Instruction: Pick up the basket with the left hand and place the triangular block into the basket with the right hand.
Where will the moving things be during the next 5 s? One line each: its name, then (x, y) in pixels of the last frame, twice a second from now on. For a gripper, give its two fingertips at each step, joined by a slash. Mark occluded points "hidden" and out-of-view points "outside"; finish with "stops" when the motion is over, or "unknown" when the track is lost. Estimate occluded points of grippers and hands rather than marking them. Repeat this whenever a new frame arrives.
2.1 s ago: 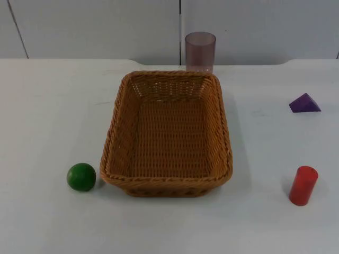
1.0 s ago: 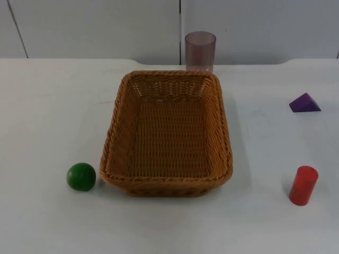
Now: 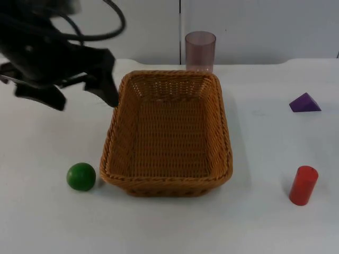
brown wicker basket: (167, 134) (167, 134) (167, 134) (174, 133) (162, 147) (150, 161) (137, 175) (147, 169) (154, 164) (156, 163) (161, 161)
left gripper: (62, 110)/(115, 106) (103, 122)/(148, 117) (114, 130)/(136, 134) (125, 124)/(139, 129) (105, 133)/(122, 138) (86, 141)/(106, 147) (66, 150)/(90, 156) (72, 149)/(97, 154) (77, 148)/(103, 153) (78, 148)/(104, 153) (80, 148)/(108, 152)
right gripper: outside outside outside outside outside outside outside outside outside (302, 100)/(302, 87) (306, 107)/(308, 95)

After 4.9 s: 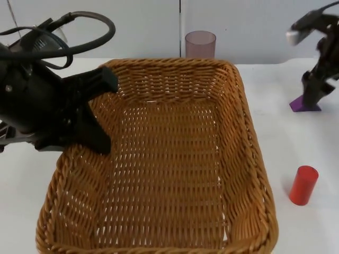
brown wicker basket: (160, 161) (164, 160) (168, 159) (170, 158) (166, 159) (162, 160) (162, 160) (167, 154) (175, 144) (183, 134) (187, 141)
purple triangular block: (305, 104) (308, 100) (311, 95) (303, 87) (254, 63) (206, 39) (199, 103) (199, 126) (203, 122) (206, 117) (208, 128)
left gripper: (80, 148)/(107, 152) (82, 147)/(110, 152) (85, 147)/(112, 151) (86, 147)/(114, 151) (83, 147)/(111, 151) (81, 146)/(108, 150) (81, 146)/(108, 150) (91, 141)/(116, 145) (109, 133)/(129, 137) (126, 124)/(142, 129) (131, 131)/(152, 133)
right gripper: (307, 108)/(308, 95) (303, 104)/(308, 92) (300, 99)/(307, 90) (286, 91)/(296, 82) (232, 66)/(245, 56) (179, 41)/(193, 31) (171, 100)/(191, 83) outside outside outside outside

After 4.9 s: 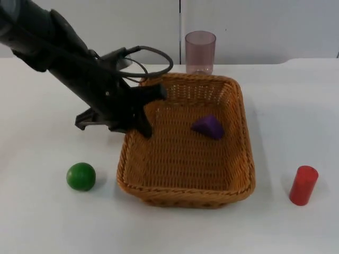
left gripper: (135, 132)/(149, 137) (114, 125)/(164, 116) (65, 22)/(124, 14) outside outside outside outside outside outside outside outside

